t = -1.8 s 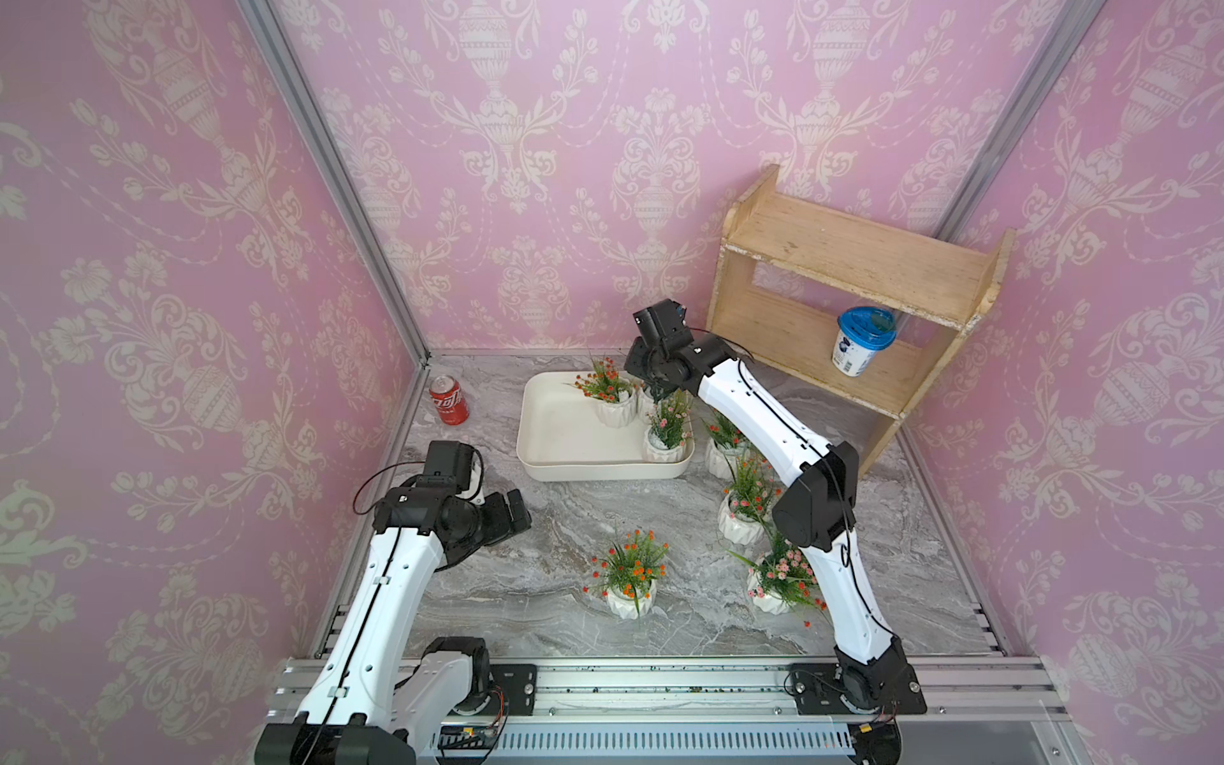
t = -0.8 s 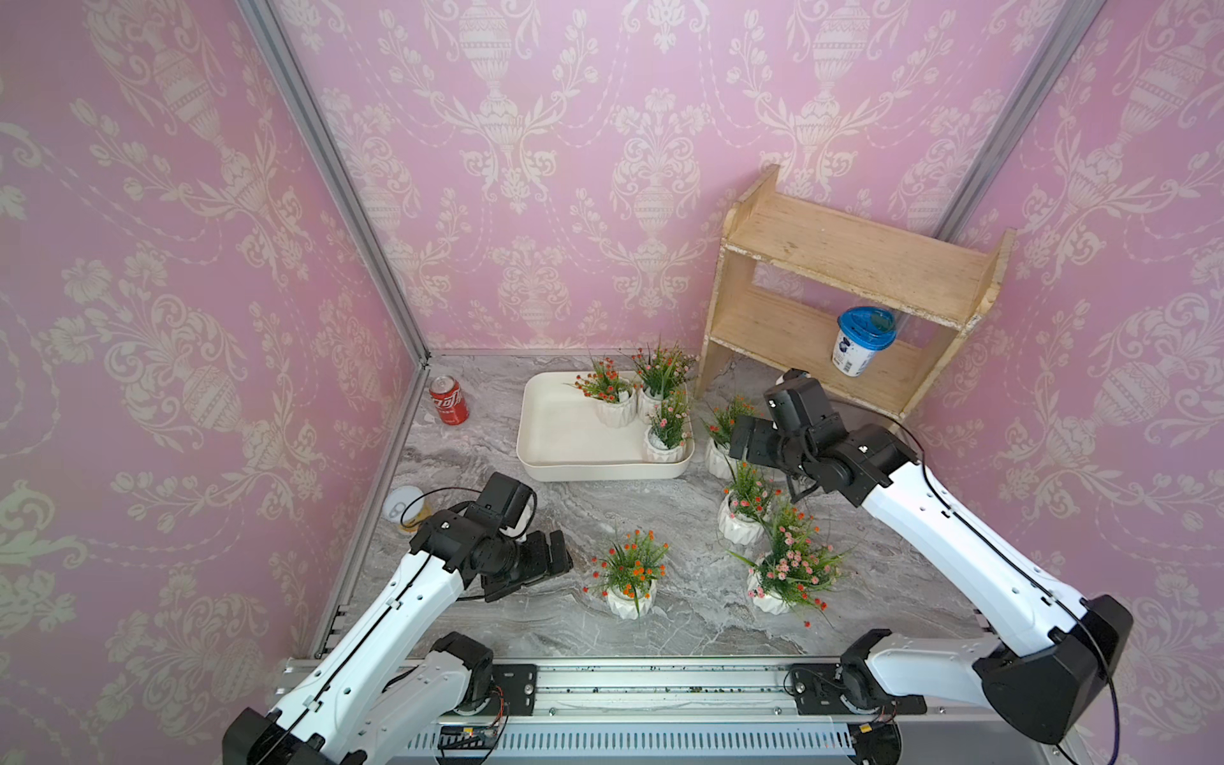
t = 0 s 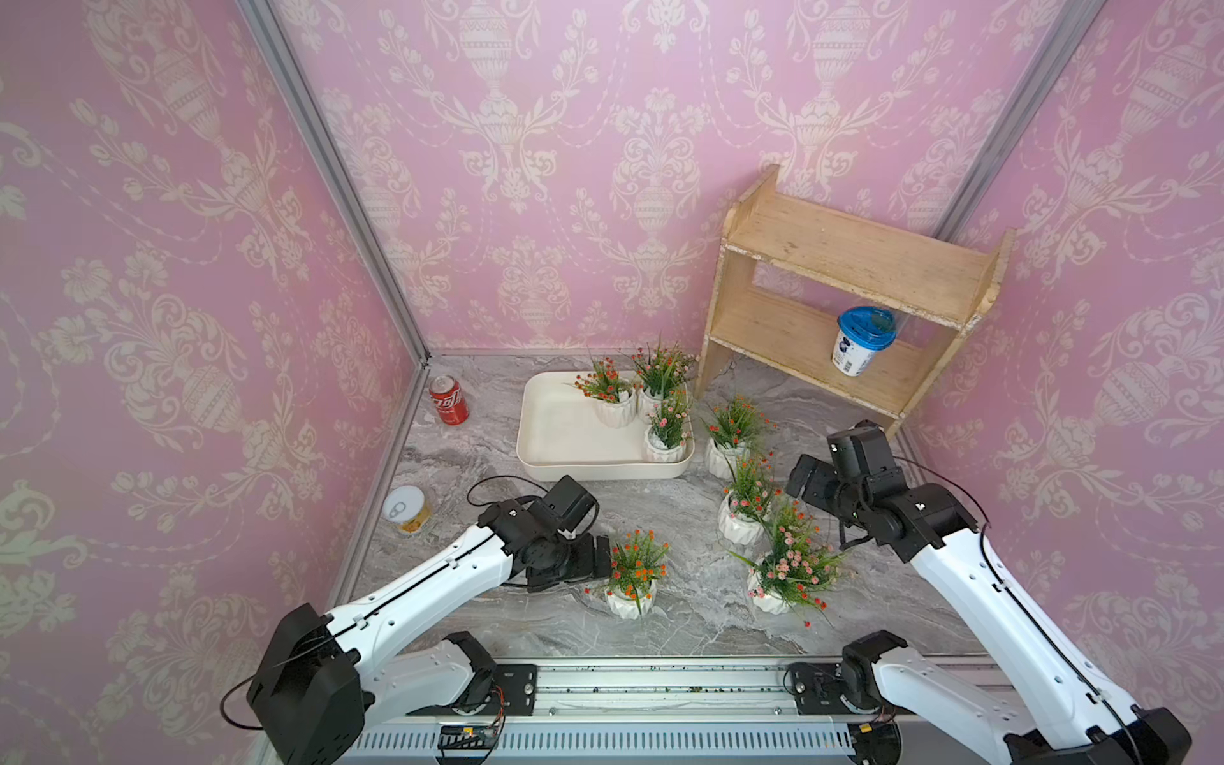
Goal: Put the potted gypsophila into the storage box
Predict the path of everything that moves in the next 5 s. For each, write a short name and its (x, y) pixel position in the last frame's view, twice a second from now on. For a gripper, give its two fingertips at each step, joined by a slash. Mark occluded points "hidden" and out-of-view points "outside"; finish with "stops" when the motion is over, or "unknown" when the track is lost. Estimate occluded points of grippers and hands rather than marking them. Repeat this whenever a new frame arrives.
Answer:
white pot with orange flowers: (629, 579) (629, 579) (626, 577) (616, 574) (614, 574) (614, 574) (614, 574) (611, 573) (604, 567) (591, 544) (586, 507)
robot's left gripper: (561, 580)/(611, 570) (571, 580)/(612, 574) (583, 578)/(608, 575) (584, 573)/(597, 572) (588, 565)/(594, 565) (583, 566)/(597, 565) (588, 568)/(597, 568) (589, 567)/(594, 566) (582, 569)/(586, 569) (566, 546)/(571, 545) (560, 503)/(565, 502)

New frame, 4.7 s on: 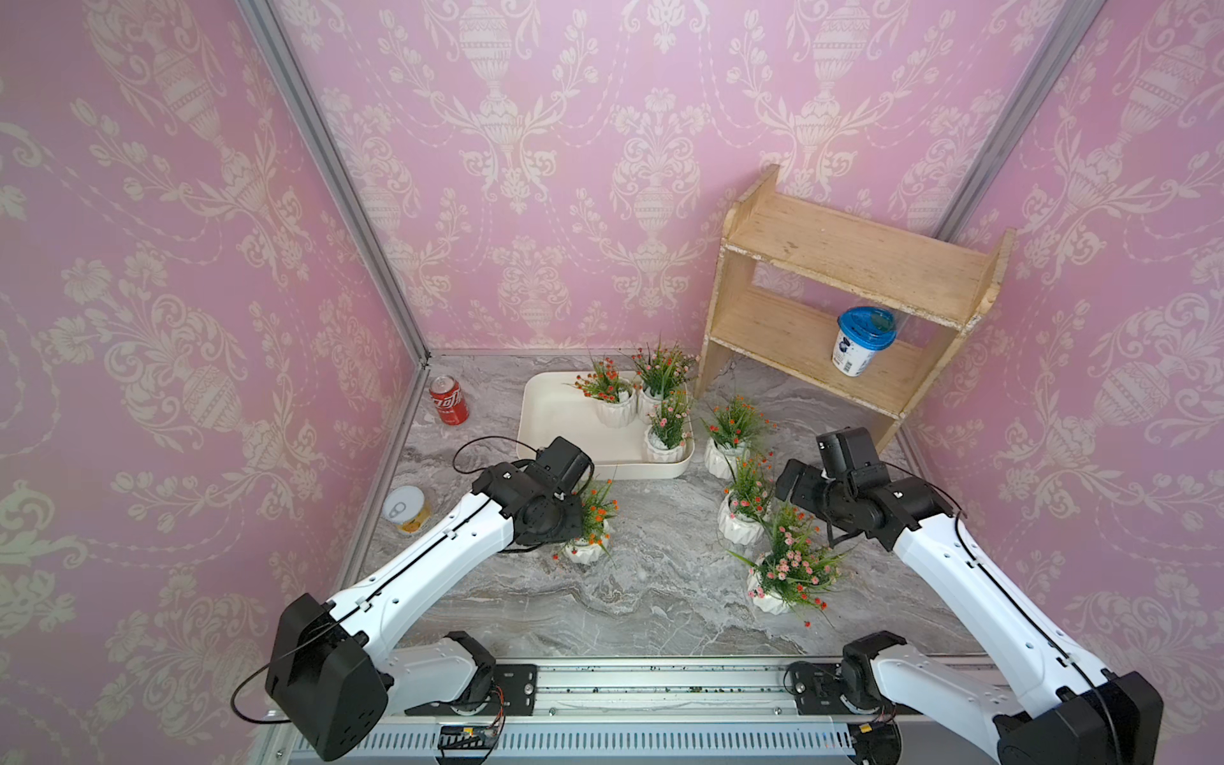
white pot with orange flowers: (585, 526) (587, 490) (593, 461) (598, 438) (603, 421) (608, 416) (614, 423) stops
robot's left gripper: (560, 529)/(565, 528) (563, 493)/(568, 493) (568, 466)/(573, 465) (575, 441)/(580, 441) (580, 428)/(584, 428) (583, 422)/(587, 421) (593, 429)/(597, 429) (599, 433)/(603, 432) (601, 435)/(605, 435) (597, 432)/(610, 430) (579, 415)/(605, 411)

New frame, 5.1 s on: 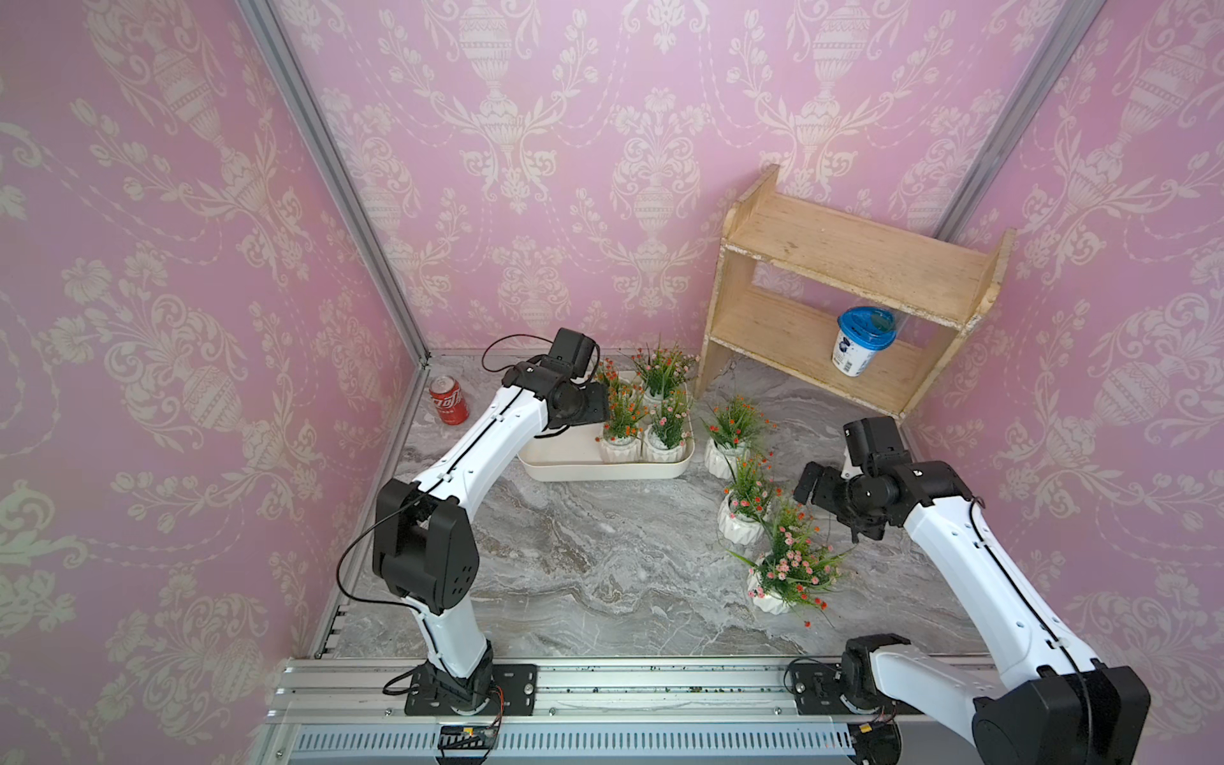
robot's left gripper: (571, 415)/(604, 409) (539, 435)/(590, 428) (528, 472)/(578, 463) (534, 472)/(584, 461) (536, 471)/(585, 461) (538, 471)/(587, 460) (538, 473)/(587, 462) (537, 477)/(586, 465) stops
robot's right gripper: (796, 492)/(847, 517) (812, 484)/(862, 510) (801, 498)/(848, 523) (781, 502)/(823, 524) (770, 502)/(811, 521) (763, 502)/(800, 518) (762, 506)/(790, 517) (759, 510)/(776, 516) (766, 509)/(772, 510) (771, 504)/(777, 506) (769, 494)/(774, 495)

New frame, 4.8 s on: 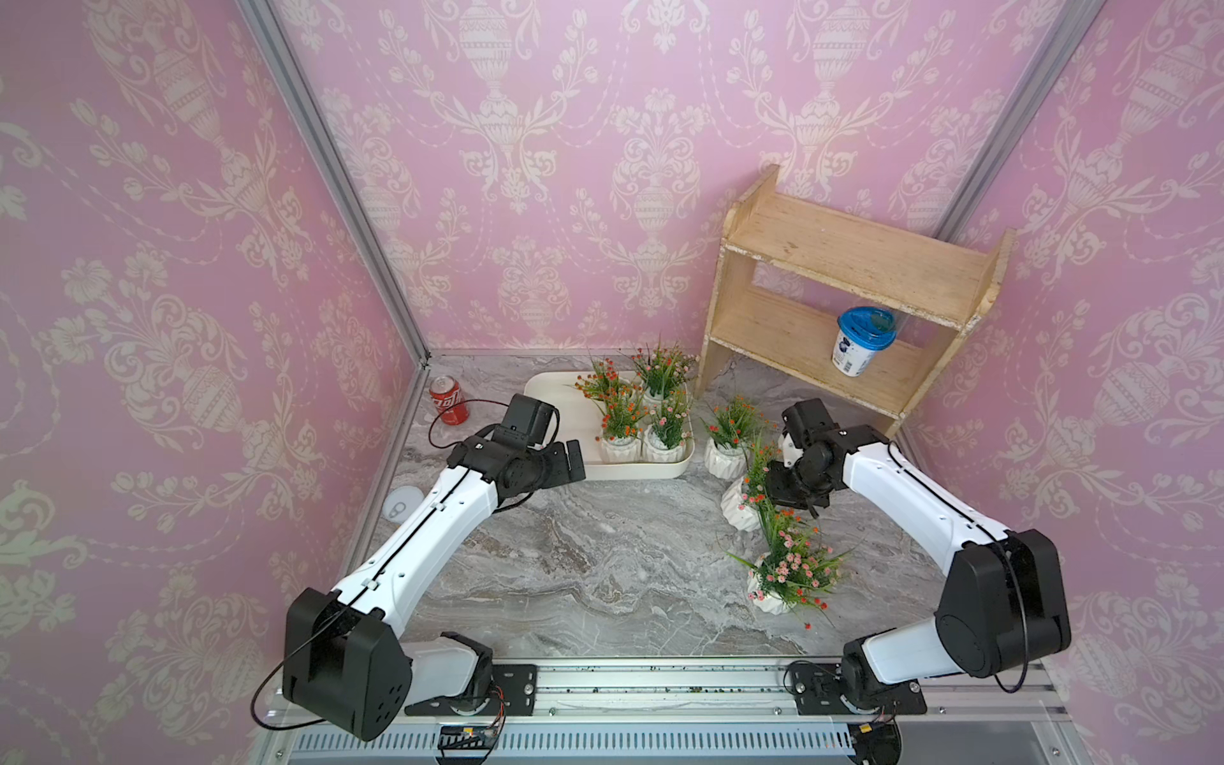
white pot with red flowers: (750, 495) (740, 476) (723, 461) (678, 440) (615, 414) (576, 414) (571, 421) (574, 430) stops
robot's left gripper: (532, 477)/(580, 464) (525, 479)/(574, 465) (516, 478)/(564, 463) (502, 482)/(551, 465) (485, 486)/(534, 467) (472, 487)/(520, 465) stops
robot's right gripper: (771, 499)/(777, 501) (762, 479)/(767, 479) (743, 464)/(749, 464) (702, 441)/(707, 440) (631, 407)/(637, 405) (594, 413)/(599, 413) (592, 426)/(597, 426) (592, 436)/(597, 436) stops

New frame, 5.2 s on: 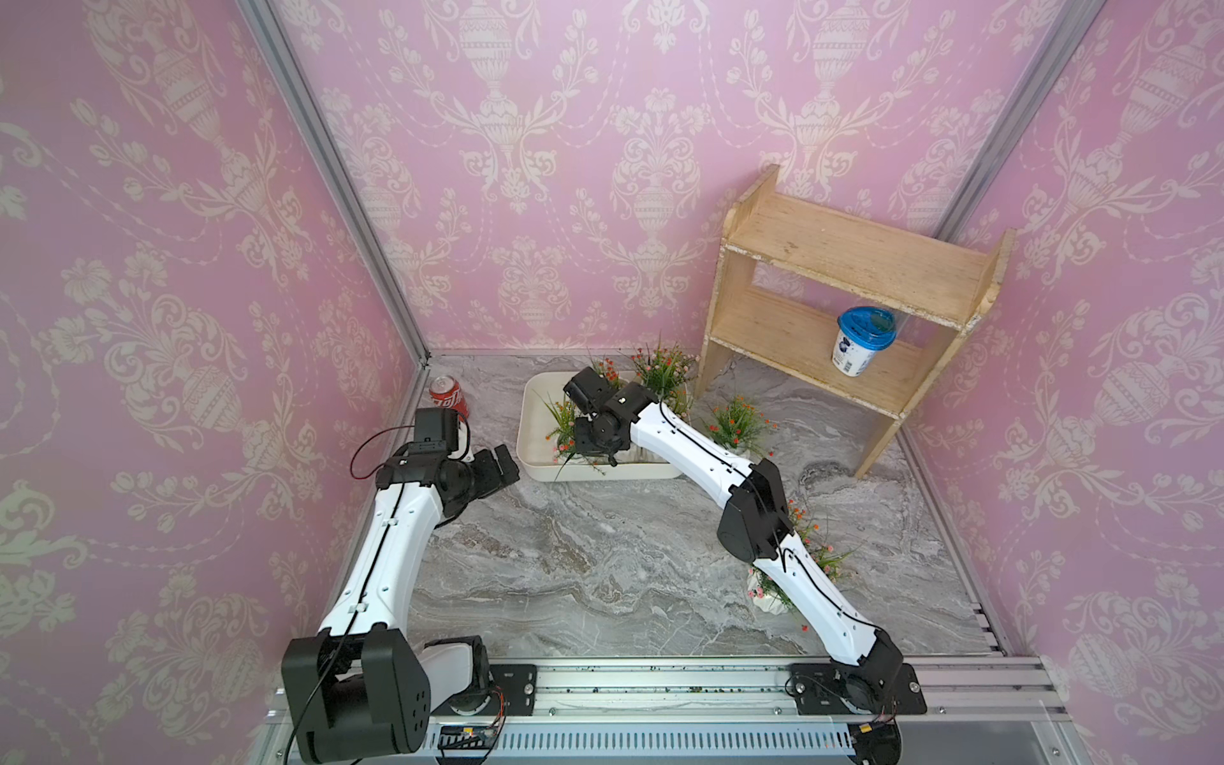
robot's left gripper: (473, 494)/(517, 470) (473, 494)/(517, 470) (466, 494)/(512, 469) (498, 476)/(550, 456) (592, 489)/(646, 487) (656, 515)/(706, 534) (701, 529)/(749, 551) (716, 538)/(764, 561) (721, 544)/(768, 567) (725, 548)/(765, 567) (739, 550)/(765, 563)
robot's right gripper: (588, 444)/(597, 444) (593, 437)/(603, 437) (595, 417)/(607, 417) (638, 414)/(659, 411) (736, 427)/(791, 433) (794, 481)/(848, 502) (801, 491)/(851, 517) (803, 498)/(852, 526) stops

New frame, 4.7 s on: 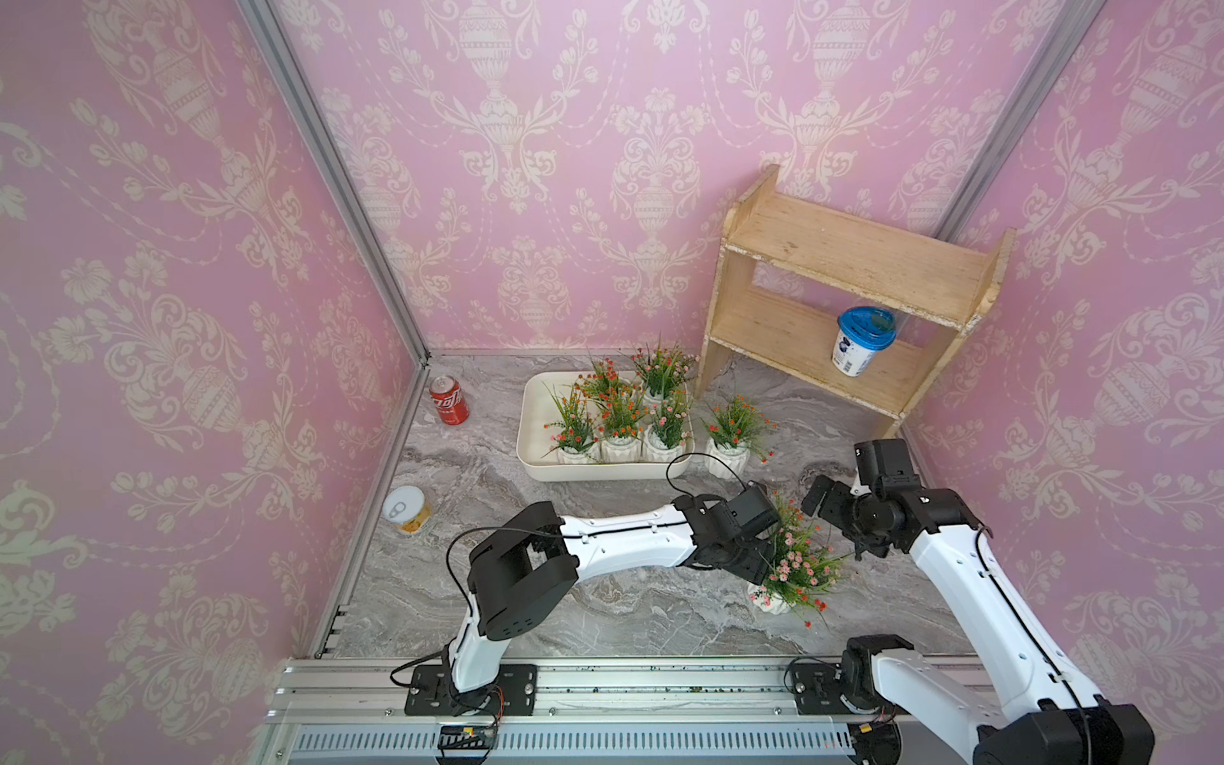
white pot with pink flowers: (786, 572) (786, 572) (782, 572) (775, 570) (760, 565) (718, 548) (675, 531) (629, 518) (587, 521) (564, 529) (555, 534)
robot's left gripper: (730, 550)/(765, 566) (743, 551)/(764, 562) (752, 555)/(759, 559) (749, 554)/(754, 557) (732, 545)/(737, 547) (684, 524)/(688, 526) (649, 519)/(654, 520) (600, 512)/(604, 512) (558, 523)/(563, 523) (527, 535)/(532, 533) (523, 545)/(527, 543)

